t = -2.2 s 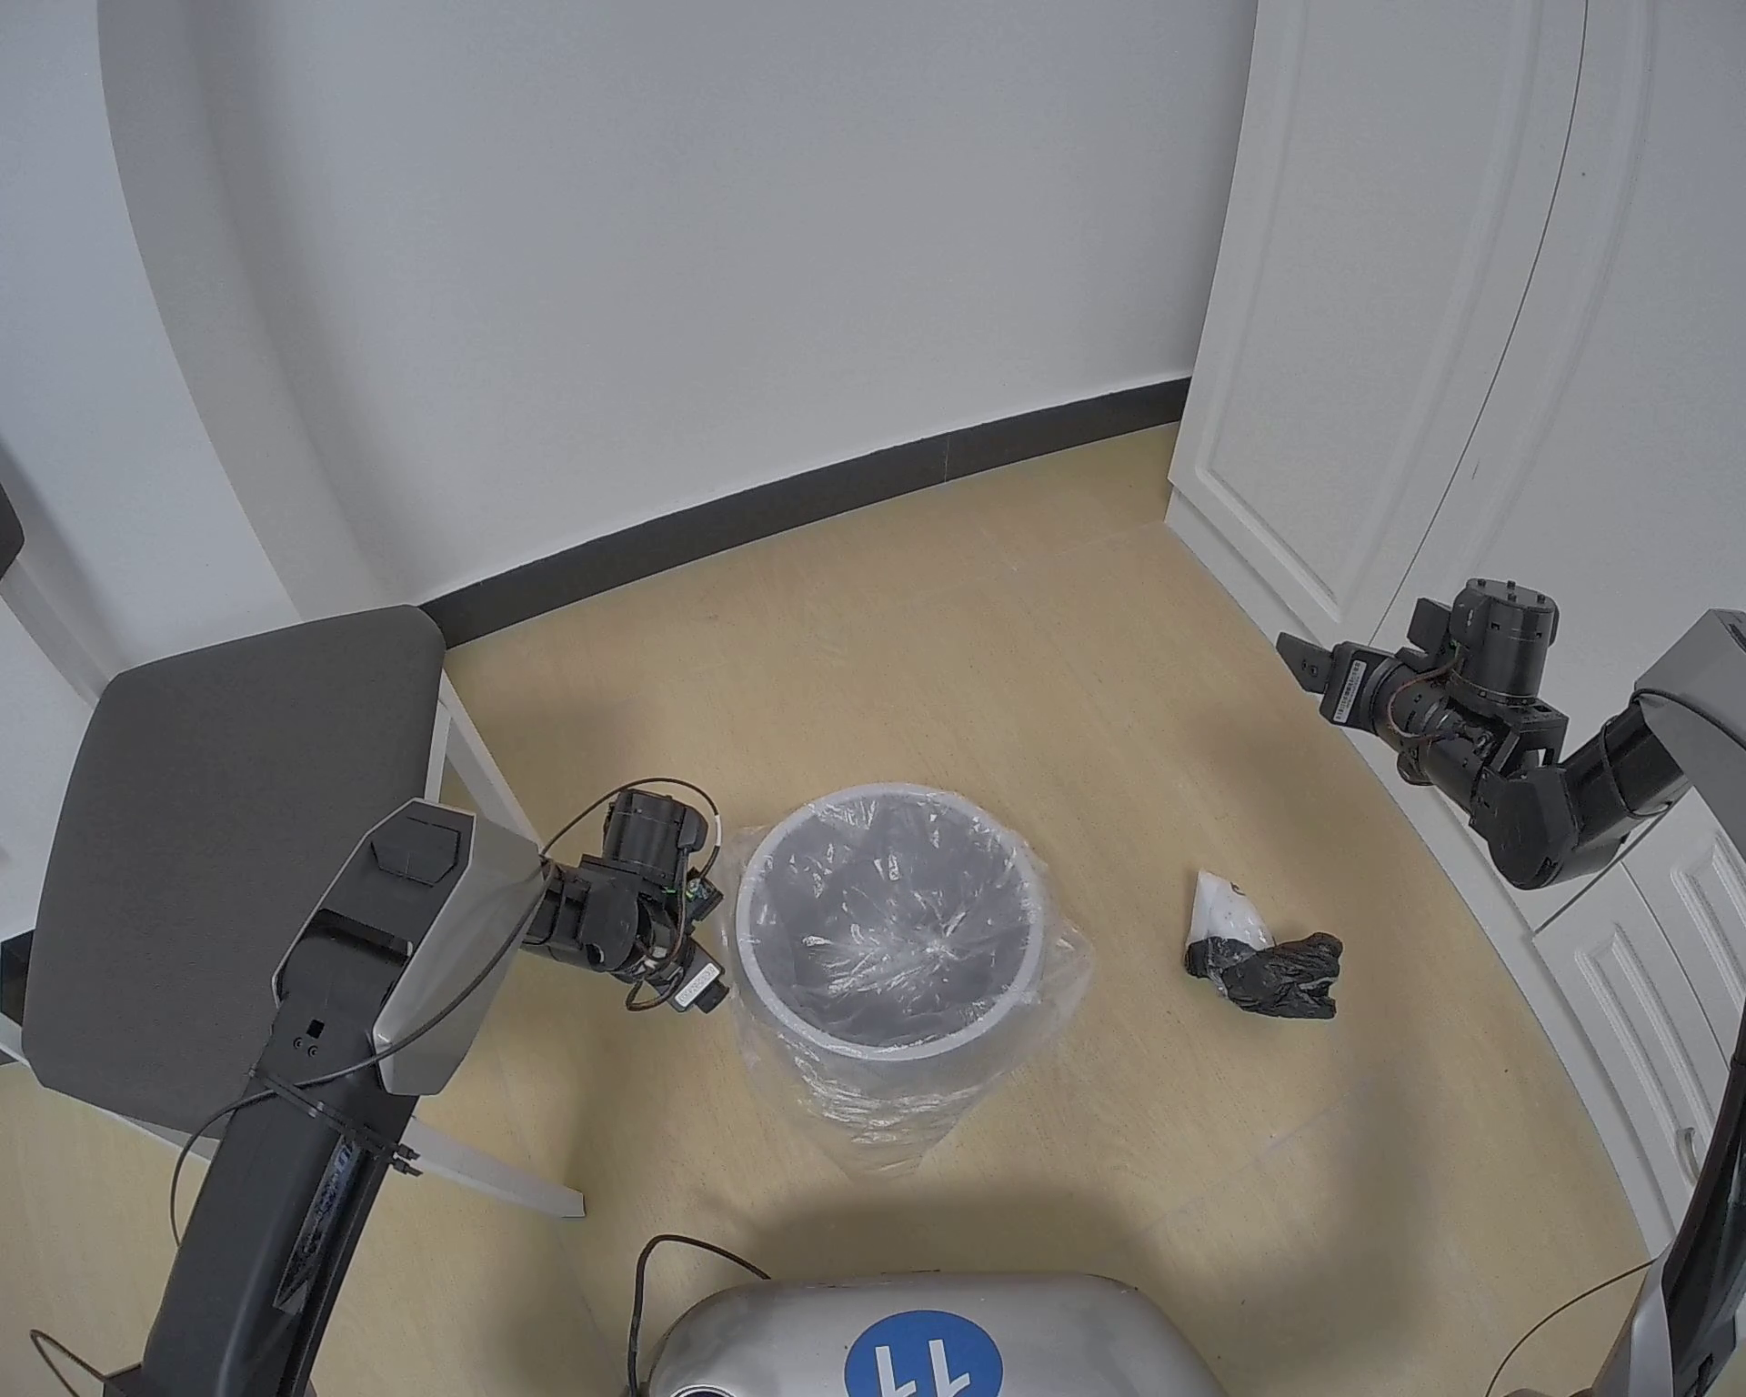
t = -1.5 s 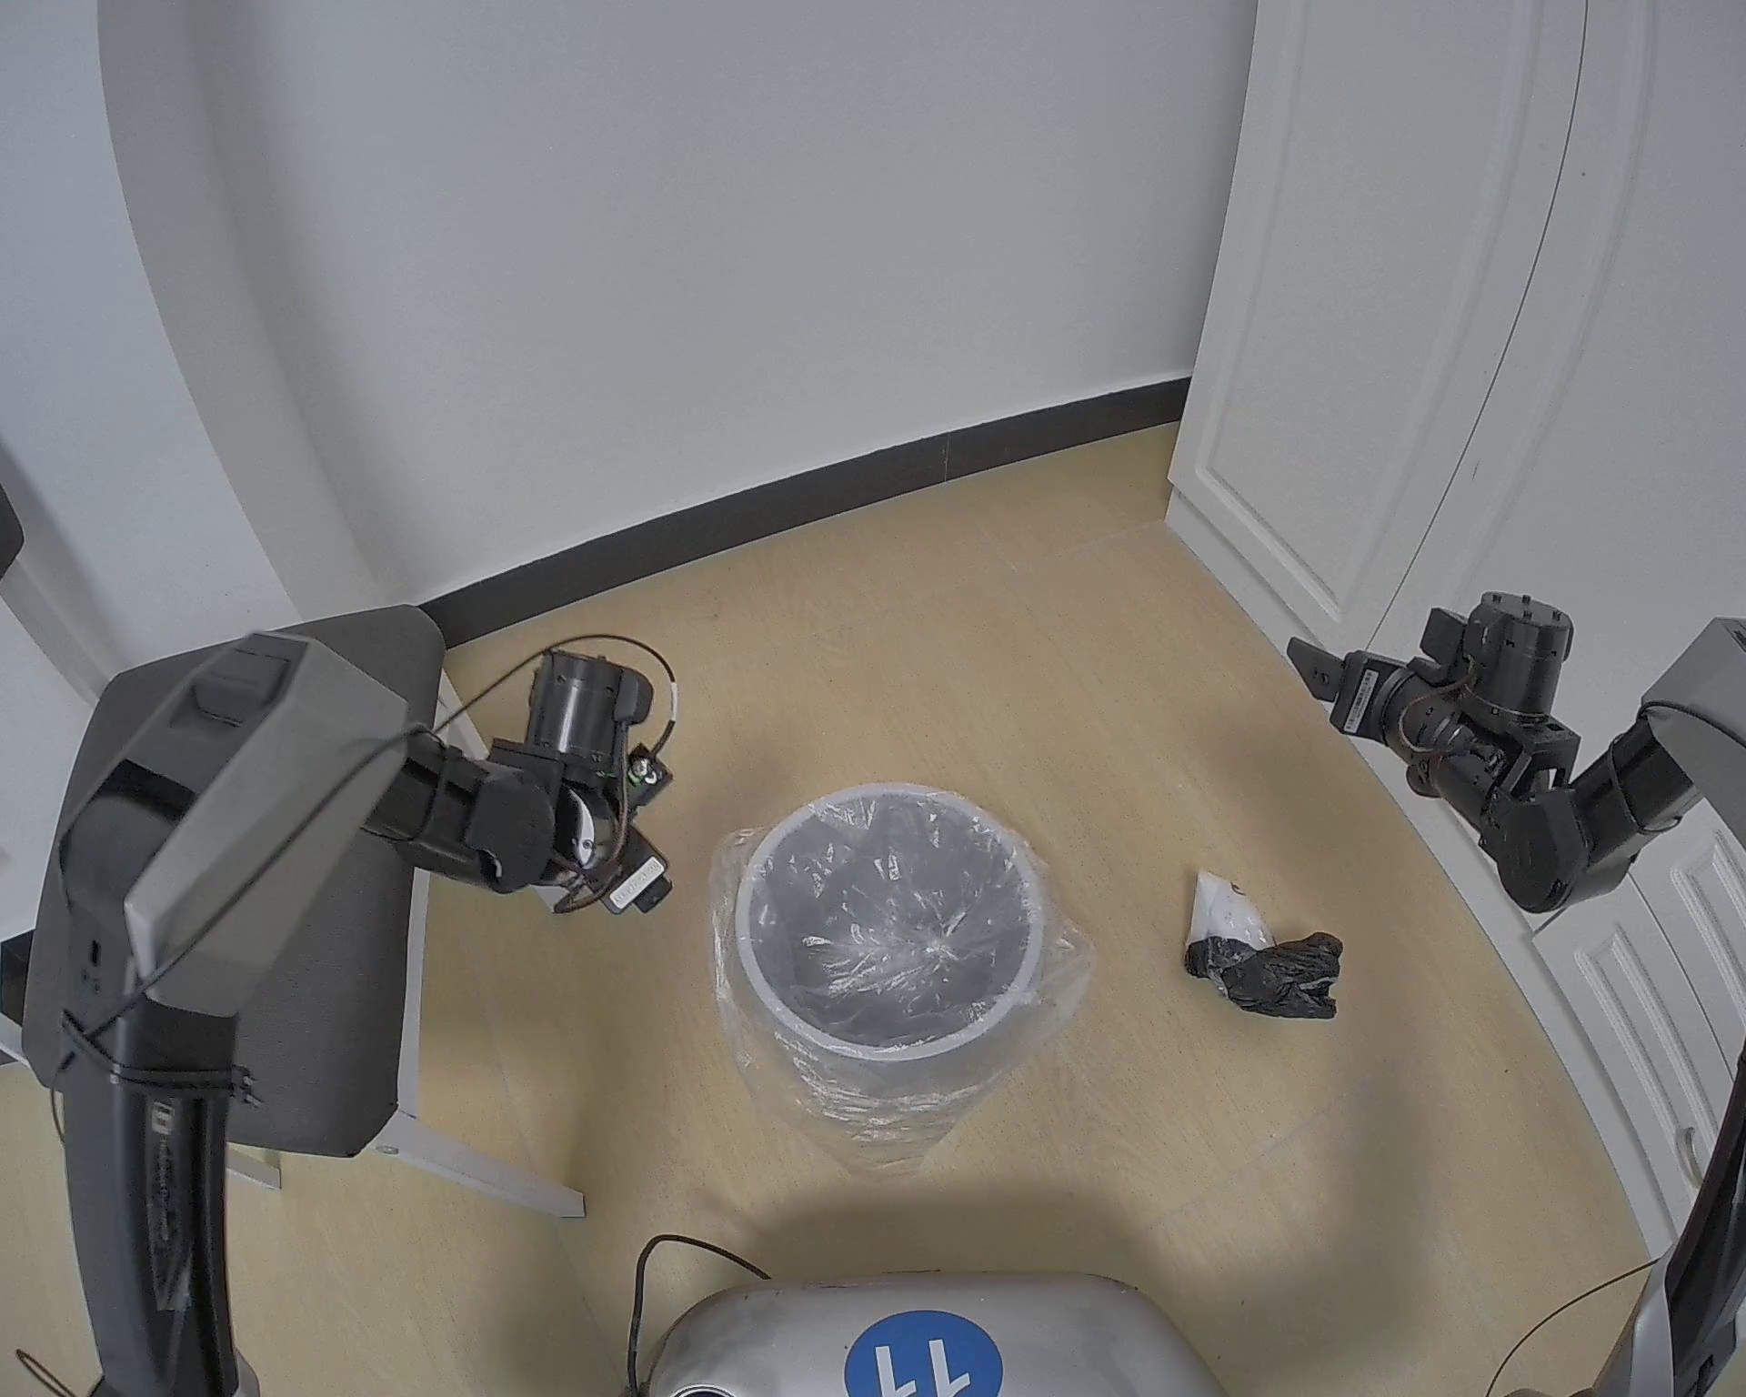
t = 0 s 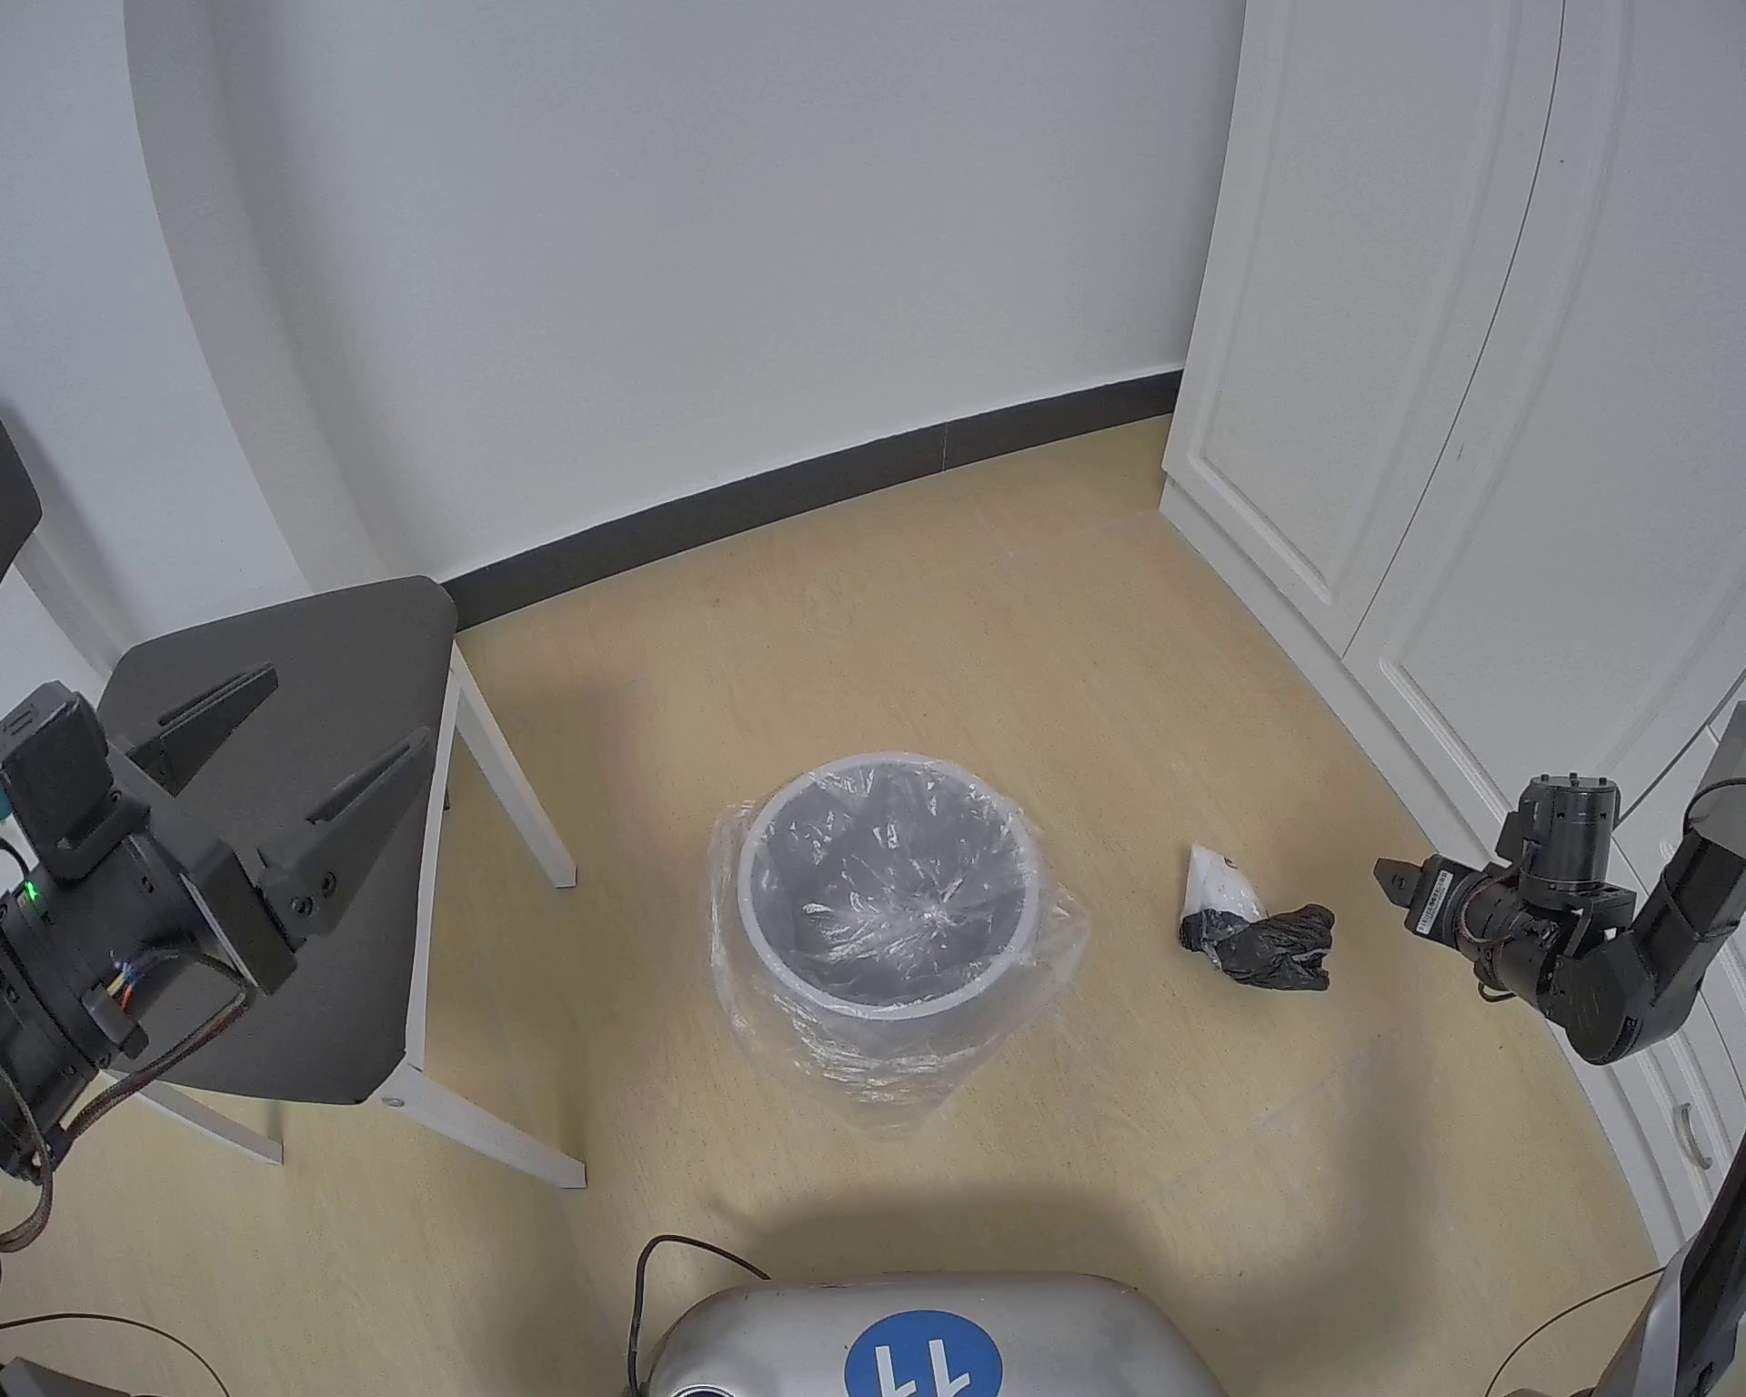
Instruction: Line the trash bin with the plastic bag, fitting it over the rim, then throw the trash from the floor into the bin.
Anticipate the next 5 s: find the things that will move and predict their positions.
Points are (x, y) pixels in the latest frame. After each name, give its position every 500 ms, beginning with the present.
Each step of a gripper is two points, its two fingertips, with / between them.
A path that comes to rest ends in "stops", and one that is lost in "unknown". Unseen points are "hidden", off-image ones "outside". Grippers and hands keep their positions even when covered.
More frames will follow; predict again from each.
crumpled black bag with white paper: (1252, 930) (1250, 926) (1249, 925) (1235, 927) (1225, 928) stops
robot's left gripper: (266, 678)/(414, 738) (219, 691)/(351, 712) (145, 642)/(274, 650) (148, 687)/(284, 716) (157, 703)/(293, 735) (165, 714)/(302, 750) (173, 723)/(313, 764) (183, 752)/(328, 809) (190, 771)/(334, 830) (194, 780)/(340, 841) (200, 788)/(346, 851)
robot's right gripper: (1384, 867)/(1477, 901) (1377, 887)/(1459, 932) (1351, 900)/(1429, 948) (1338, 923)/(1413, 970) (1332, 925)/(1407, 972) (1309, 915)/(1381, 961) (1273, 859)/(1346, 905) (1210, 913)/(1289, 952) (1208, 926)/(1287, 963) (1213, 951)/(1294, 985) (1214, 953)/(1295, 987)

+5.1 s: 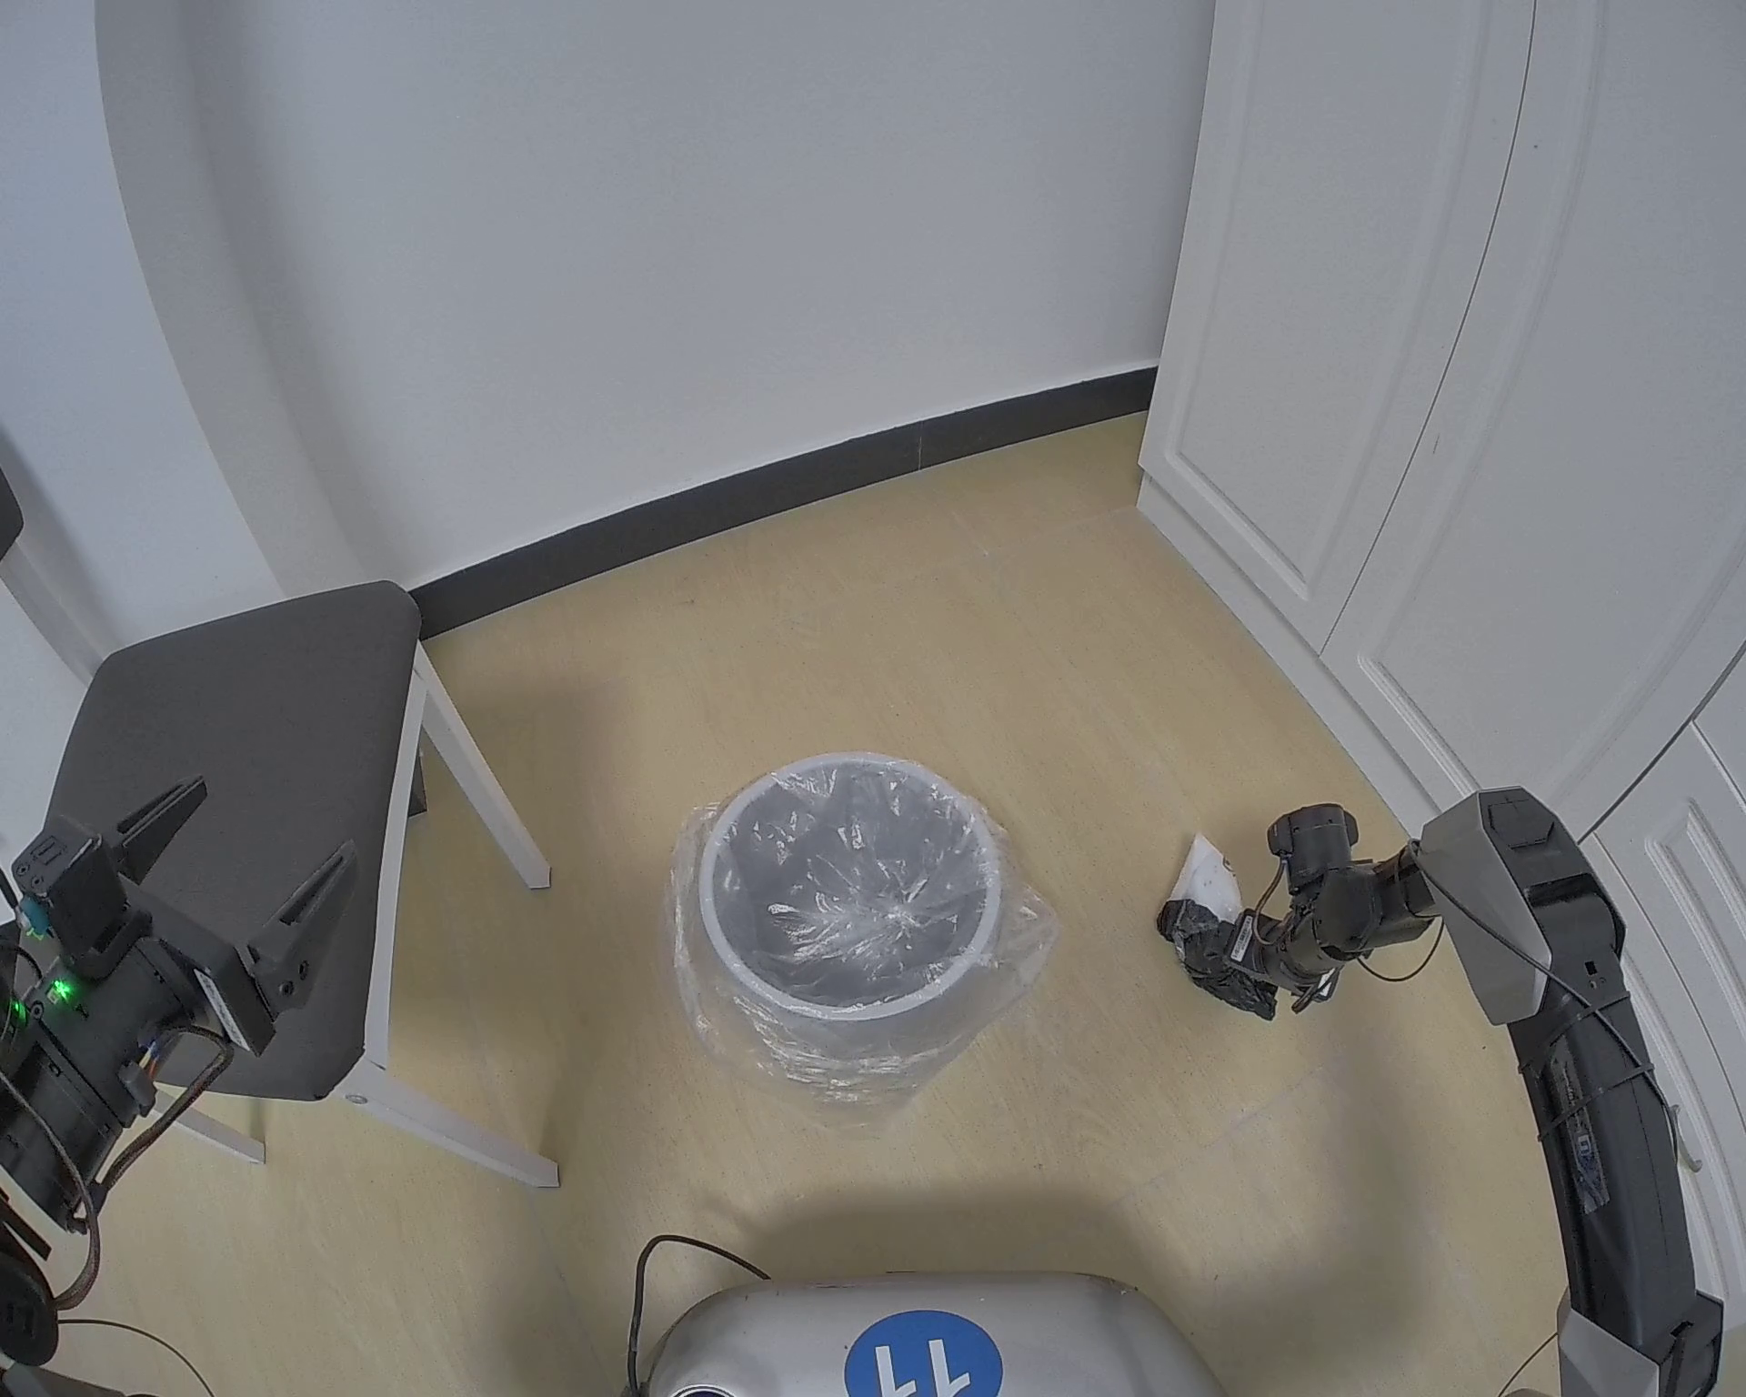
crumpled black bag with white paper: (1217, 933) (1219, 934) (1225, 939) (1218, 912) (1216, 819) (1254, 704) (1293, 589) (1254, 586) (1215, 583) (1157, 613) (1047, 685)
robot's left gripper: (200, 789)/(346, 851) (203, 798)/(349, 865) (217, 826)/(366, 906) (212, 822)/(360, 903) (199, 807)/(347, 891) (183, 792)/(333, 888) (181, 790)/(332, 889) (179, 787)/(331, 888) (185, 802)/(339, 913) (189, 823)/(344, 936) (186, 826)/(342, 945)
robot's right gripper: (1213, 953)/(1295, 987) (1256, 969)/(1261, 971) (1277, 998)/(1282, 1000) (1275, 949)/(1280, 951) (1276, 824)/(1280, 828) (1307, 653)/(1311, 659) (1327, 544)/(1331, 551) (1301, 512)/(1307, 519) (1265, 480)/(1272, 488) (1215, 533)/(1223, 540) (1060, 612)/(1069, 619)

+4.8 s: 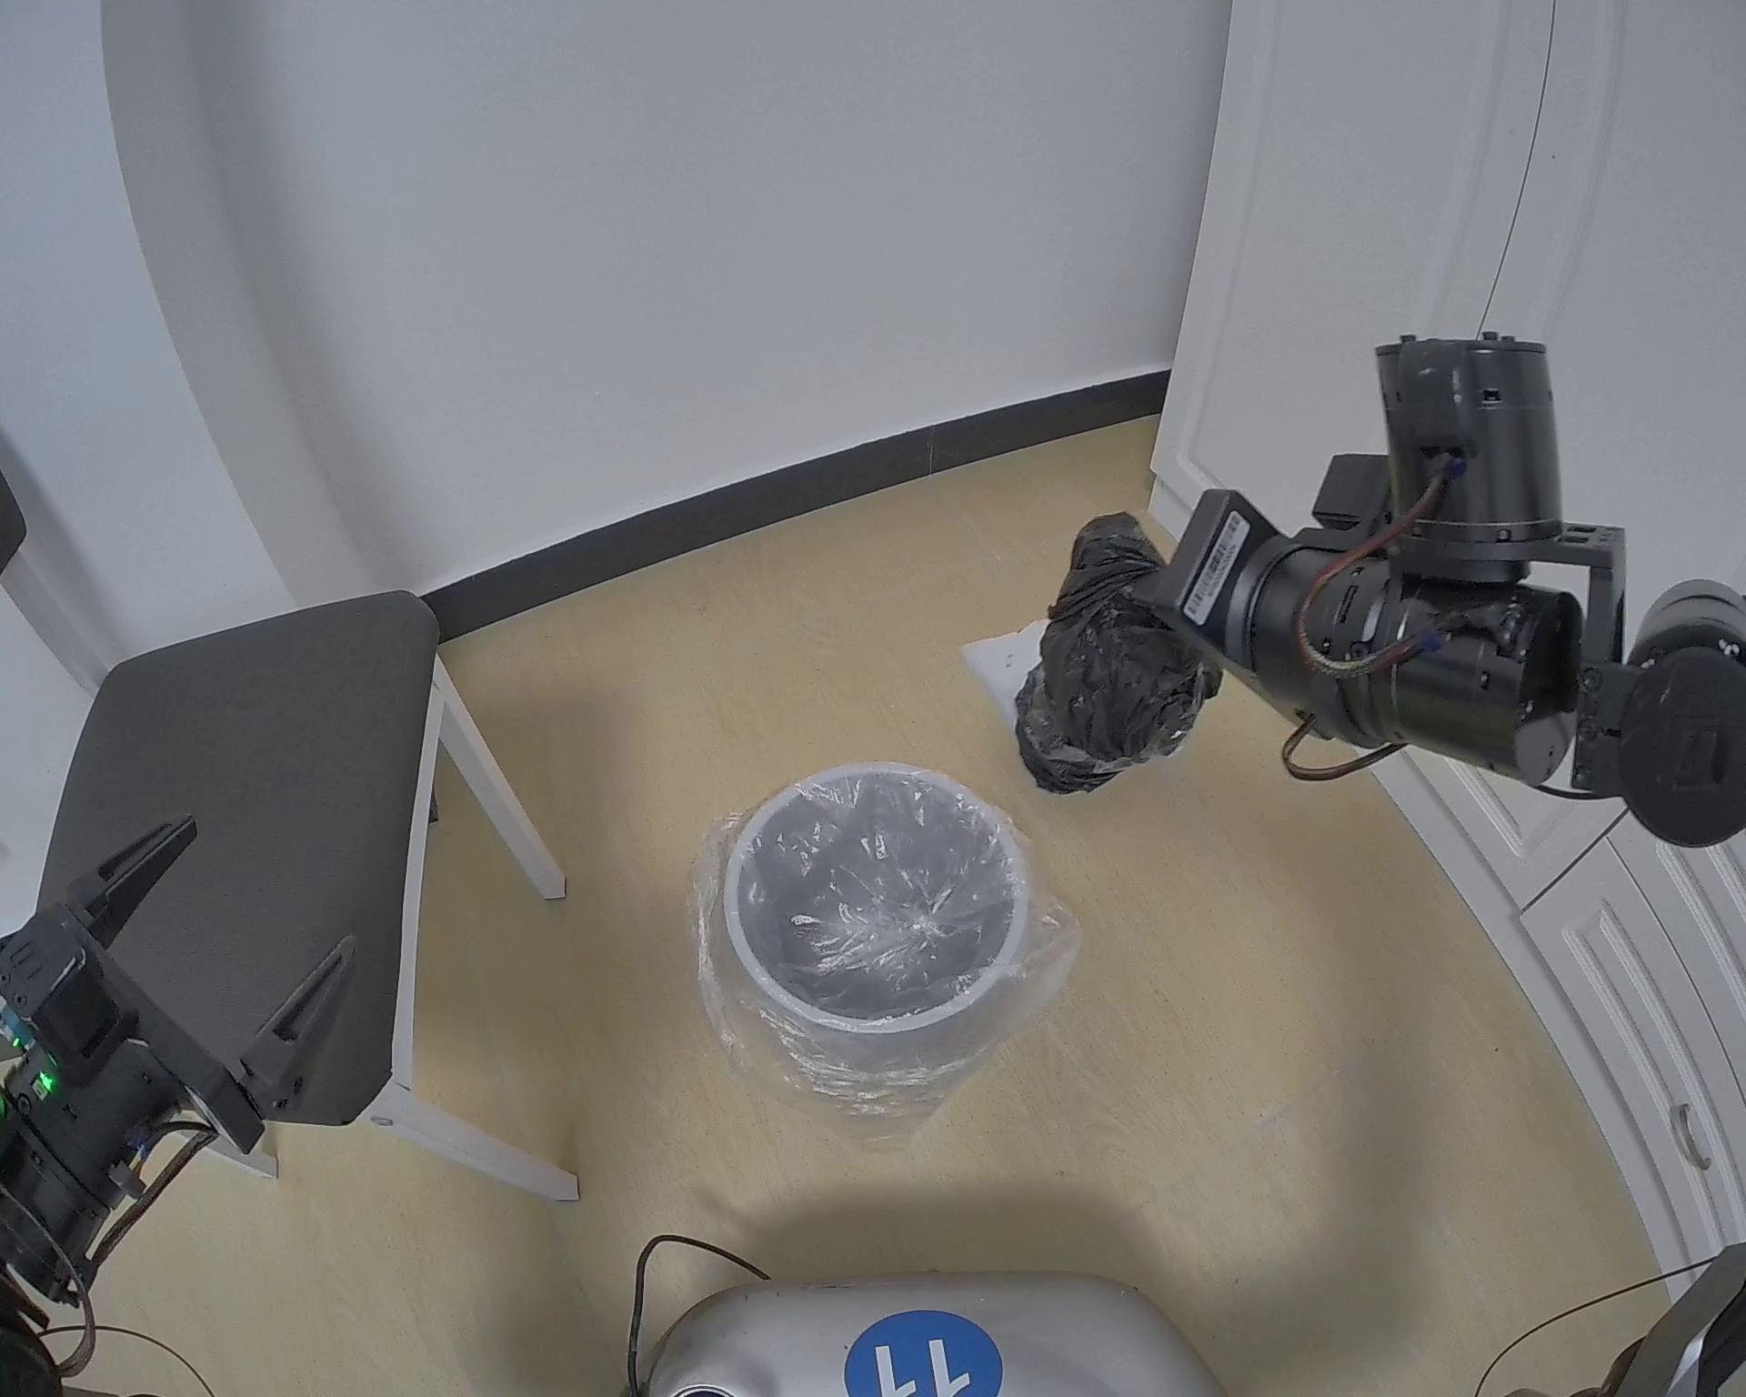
crumpled black bag with white paper: (1105, 660) (960, 723) (901, 841) (897, 880) (897, 897) (893, 911) (891, 923) (902, 928) (902, 934) stops
robot's left gripper: (190, 827)/(345, 943) (173, 816)/(330, 938) (144, 807)/(305, 943) (140, 810)/(302, 946) (142, 816)/(305, 953) (143, 819)/(306, 956) stops
robot's right gripper: (1138, 591)/(1146, 598) (977, 664)/(984, 670) (910, 798)/(917, 804) (903, 850)/(910, 855) (914, 875)/(920, 880) (911, 924)/(917, 929) (879, 882)/(885, 888) (901, 889)/(907, 894) (942, 919)/(948, 924) (915, 910)/(921, 915) (892, 874)/(942, 918)

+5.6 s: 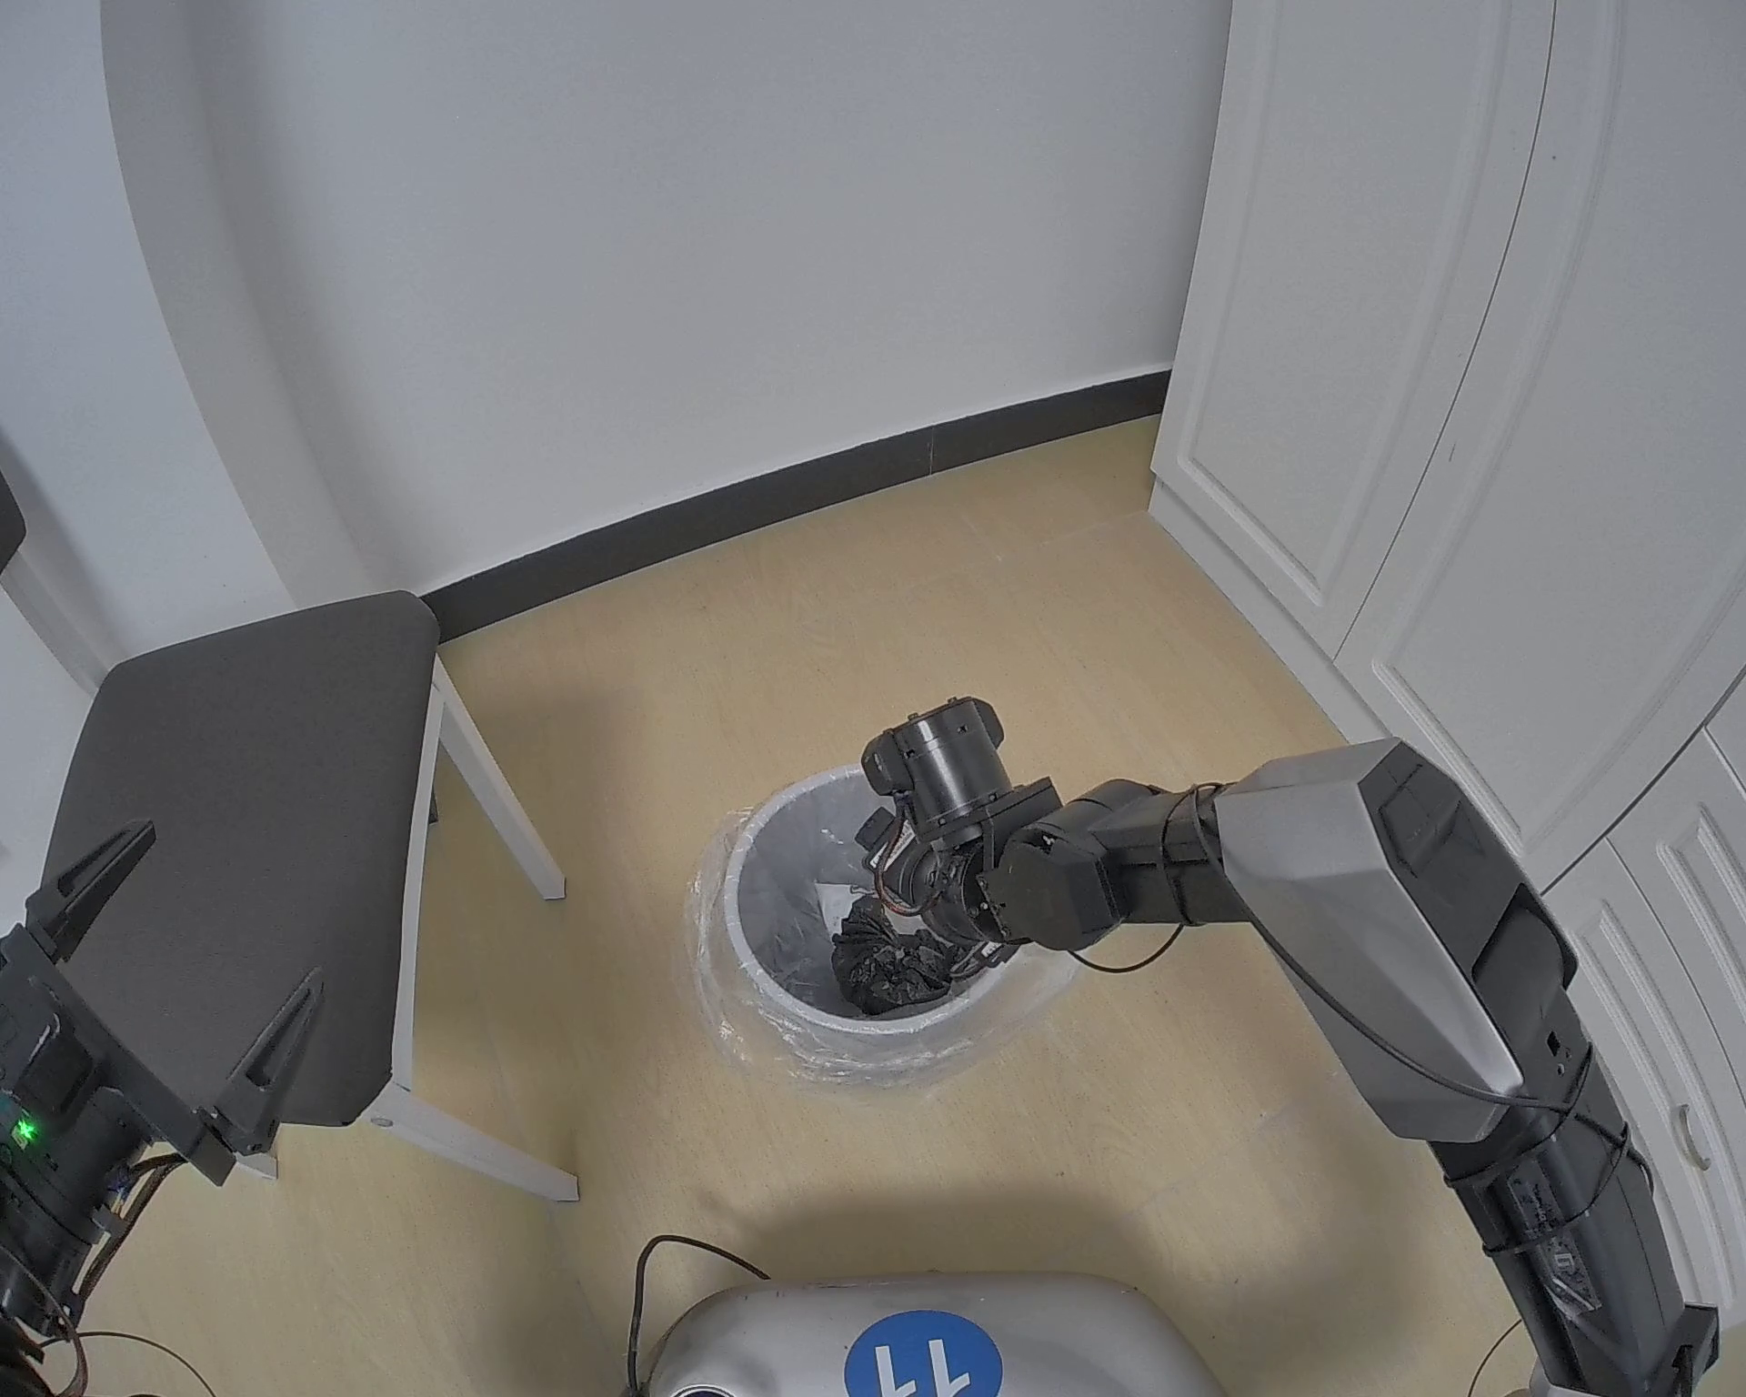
robot's left gripper: (147, 831)/(311, 972) (151, 829)/(314, 968) (158, 820)/(318, 950) (169, 794)/(327, 913) (144, 638)/(284, 678) (41, 541)/(168, 520) outside/(94, 551) outside/(3, 604) outside outside outside
robot's right gripper: (871, 843)/(971, 925) (922, 801)/(1051, 857) (995, 718)/(1132, 752) (1088, 684)/(1230, 673) (1215, 706)/(1349, 682) (1456, 694)/(1566, 714) (1657, 694)/(1740, 745) outside outside outside outside

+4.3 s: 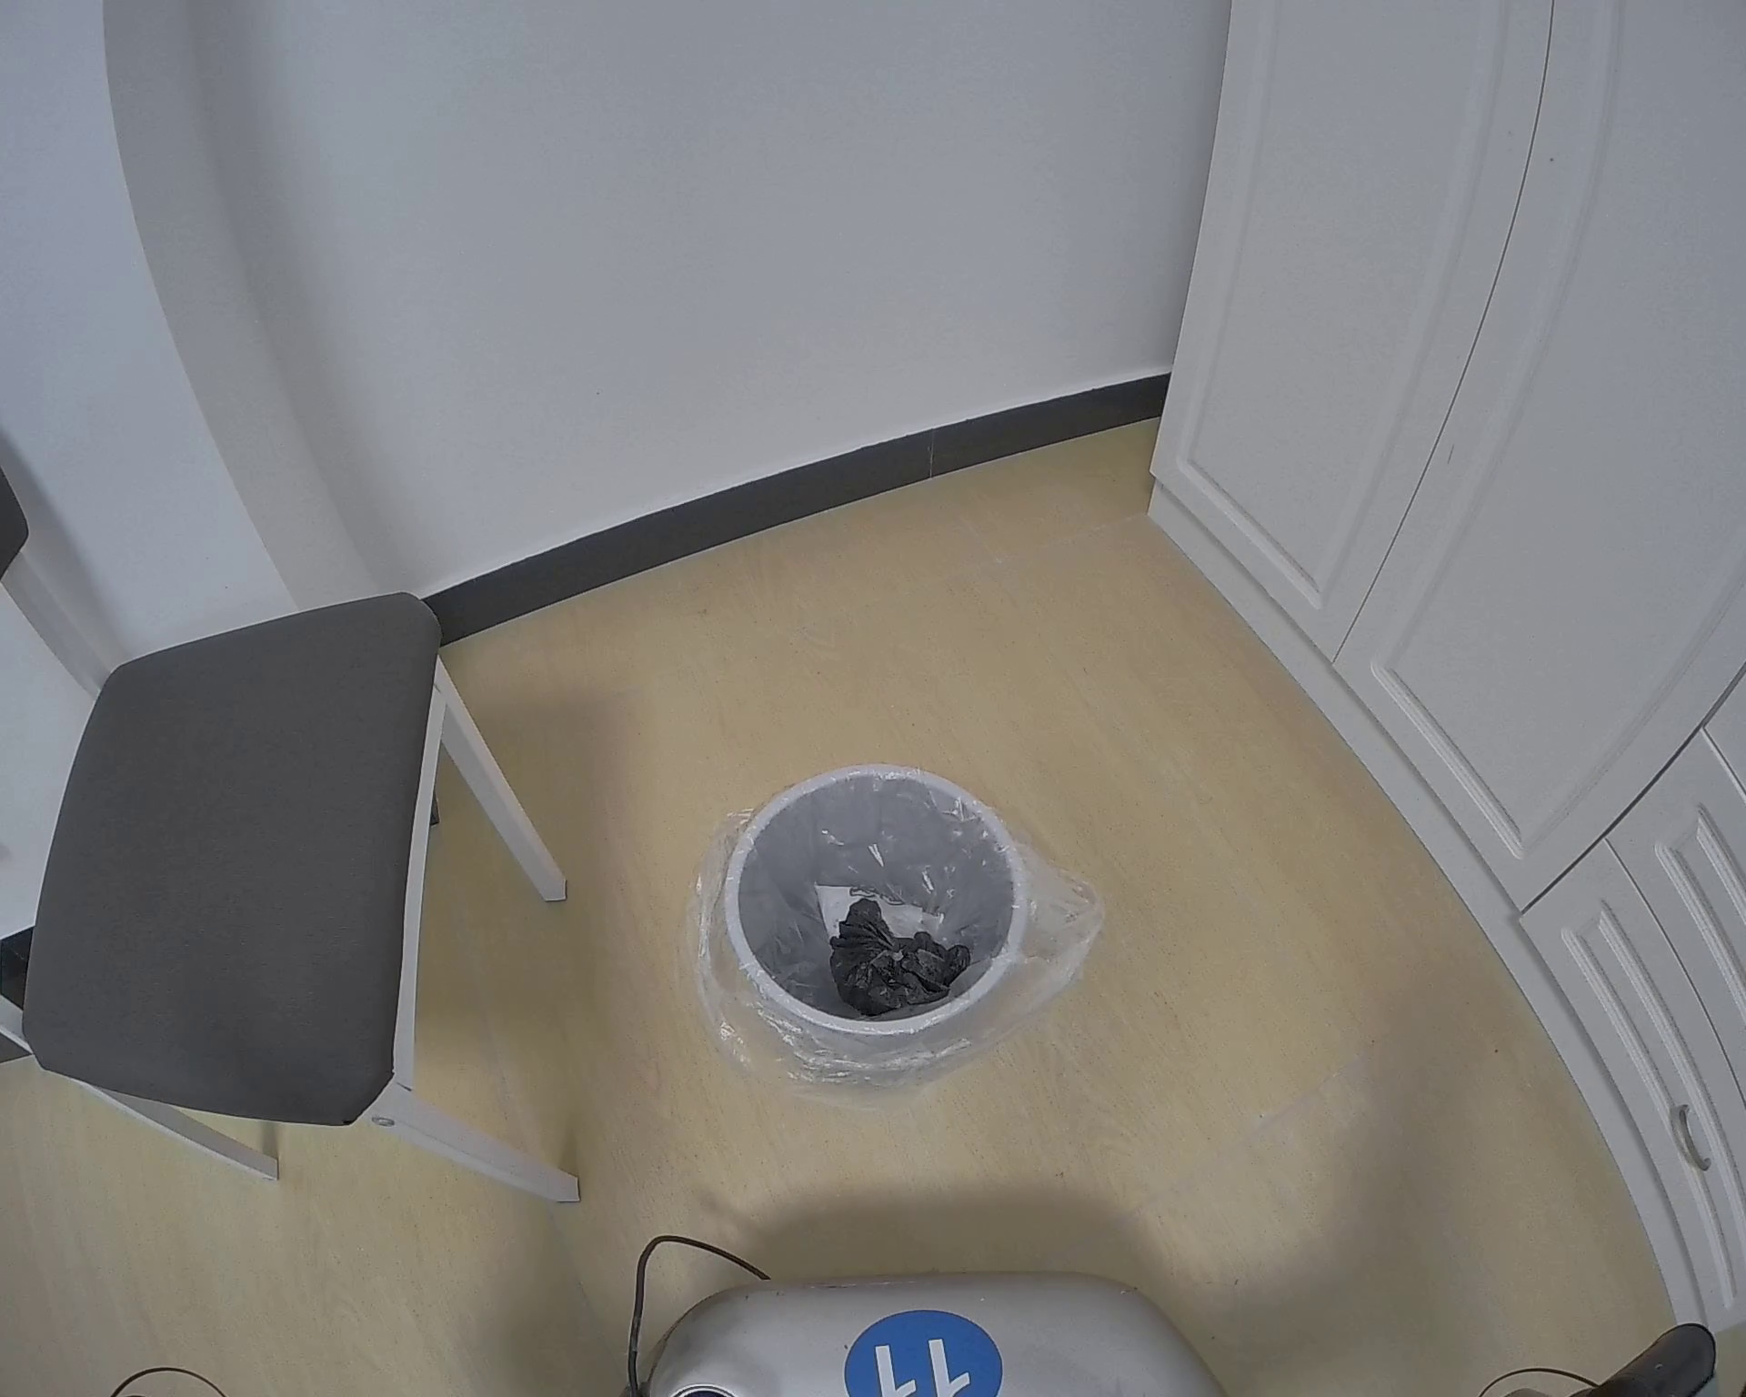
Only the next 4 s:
robot's left gripper: outside outside outside (28, 1144)/(141, 1184) (57, 1152)/(173, 1210) (70, 1166)/(191, 1226) (84, 1174)/(211, 1243) stops
robot's right gripper: outside outside outside outside outside (1688, 1127)/outside (1637, 1179)/(1722, 1113) stops

